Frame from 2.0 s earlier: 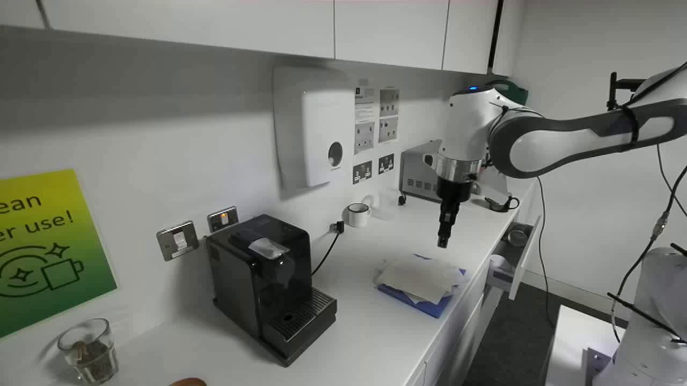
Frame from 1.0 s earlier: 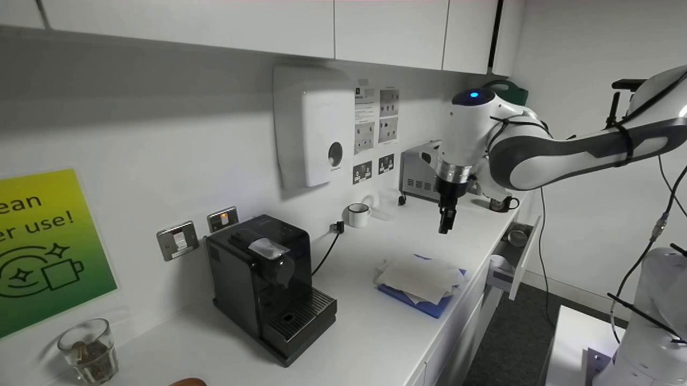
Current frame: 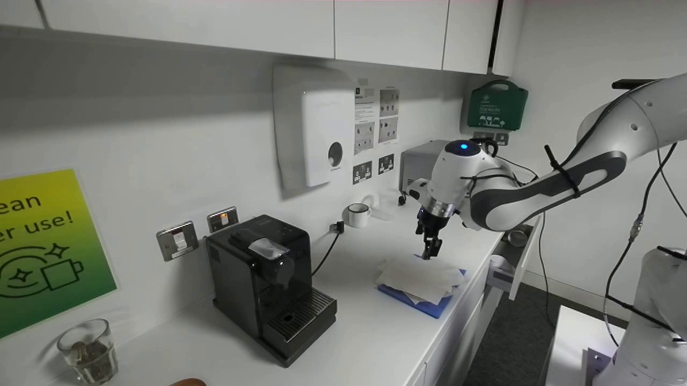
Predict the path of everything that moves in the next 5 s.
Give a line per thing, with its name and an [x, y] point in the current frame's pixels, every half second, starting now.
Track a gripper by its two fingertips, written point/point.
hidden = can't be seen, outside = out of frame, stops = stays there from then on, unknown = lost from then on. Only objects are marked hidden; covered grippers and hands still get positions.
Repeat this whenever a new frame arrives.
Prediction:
gripper: [418, 234]/[424, 257] [420, 252]/[426, 276] [420, 253]/[426, 277] [428, 264]/[434, 288] [435, 278]/[443, 301] [446, 288]/[460, 311] [444, 283]/[459, 306] [438, 274]/[455, 298] [429, 271]/[445, 296] stops

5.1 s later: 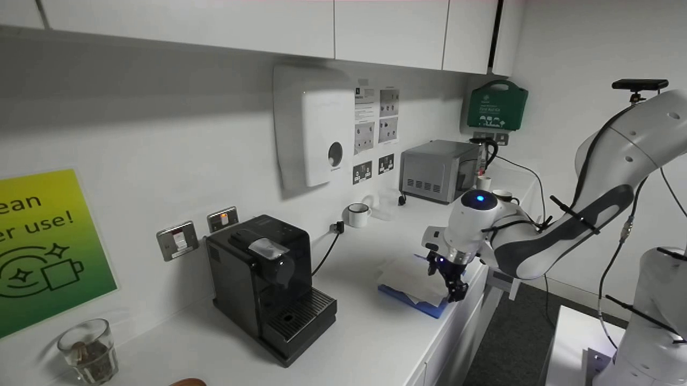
white paper towel: [415, 281] [412, 279] [411, 276] [419, 270] [426, 263] [431, 255] [436, 250] [443, 244] [449, 243] [454, 242] [455, 242]
gripper: [431, 275]/[447, 300] [433, 282]/[442, 295] [437, 288]/[437, 288] [443, 271]/[443, 271] [452, 249]/[452, 249] [458, 242]/[458, 242] [464, 236]/[464, 236] [470, 232]/[470, 232] [478, 230]/[478, 230] stops

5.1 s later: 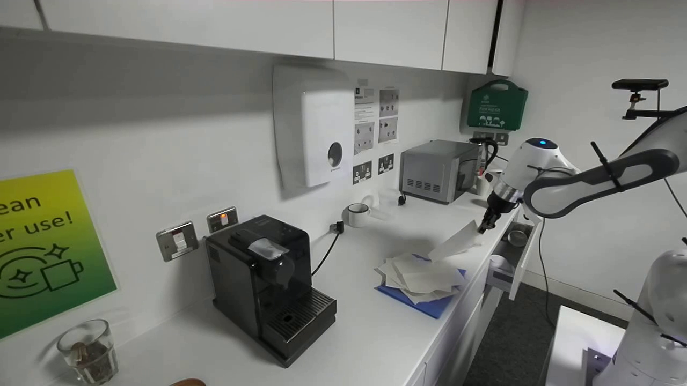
white paper towel: [455, 242] [457, 232] [464, 221] [472, 213] [480, 204] [476, 205] [468, 210] [462, 213] [457, 217] [458, 225] [460, 231]
gripper: [479, 231]/[479, 231] [481, 223]/[481, 223] [493, 205]/[493, 205] [500, 200]/[500, 200] [504, 194]/[504, 194] [500, 190]/[500, 190] [480, 203]/[480, 203] [478, 210]/[477, 210] [477, 213]/[473, 214] [481, 211]/[469, 215] [482, 211]/[467, 217]

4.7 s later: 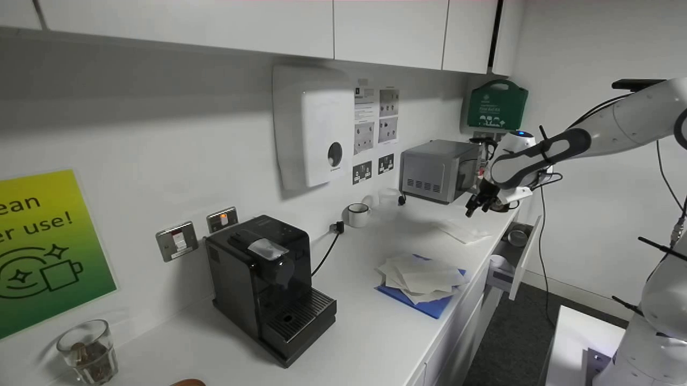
gripper: [483, 210]/[468, 216] [479, 213]/[465, 219] [469, 218]/[458, 228] [461, 227]/[453, 240] [459, 244]/[458, 262] [459, 252]/[467, 273] [454, 251]/[465, 273] [458, 256]/[468, 278] [461, 260]/[472, 282] stops

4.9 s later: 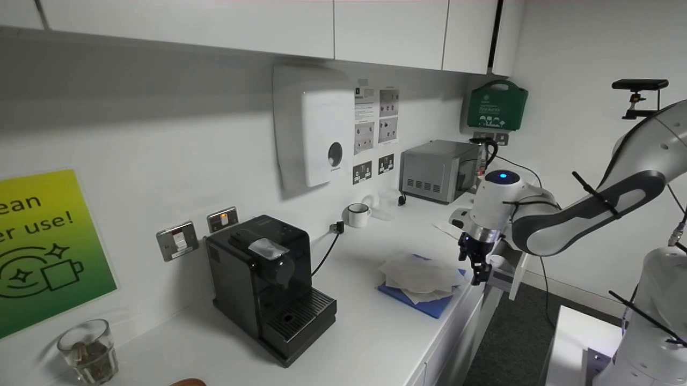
white paper sheet: [427, 277] [427, 277] [427, 277] [427, 277] [427, 277] [427, 276] [424, 275] [422, 273] [425, 264] [433, 252] [444, 242]
gripper: [461, 260]/[473, 283] [461, 262]/[474, 285] [461, 264]/[474, 287] [456, 261]/[470, 283] [455, 261]/[469, 284] [454, 264]/[467, 286] [455, 273]/[461, 283] [456, 277]/[456, 277] [456, 261]/[456, 261] [462, 243]/[462, 243] [471, 233]/[471, 233]

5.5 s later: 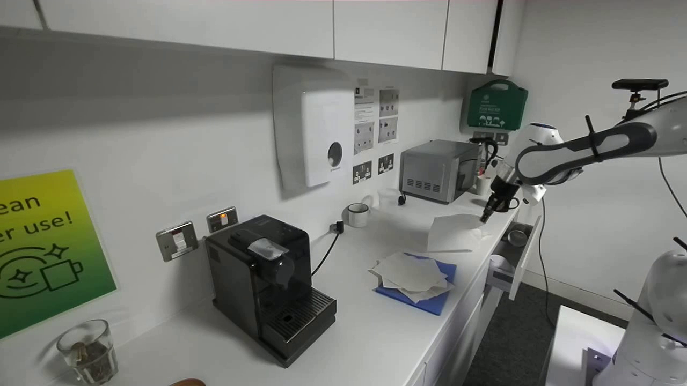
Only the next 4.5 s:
white paper sheet: [454, 233] [462, 228] [462, 224] [462, 224] [462, 224] [463, 225] [464, 216] [466, 207] [466, 207] [474, 203]
gripper: [482, 221]/[482, 221] [490, 218]/[490, 218] [492, 215]/[492, 215] [492, 216]/[492, 216] [492, 216]/[491, 216] [492, 216]/[491, 216] [494, 206]/[494, 206] [493, 196]/[493, 196] [490, 197]/[490, 197] [497, 195]/[497, 195]

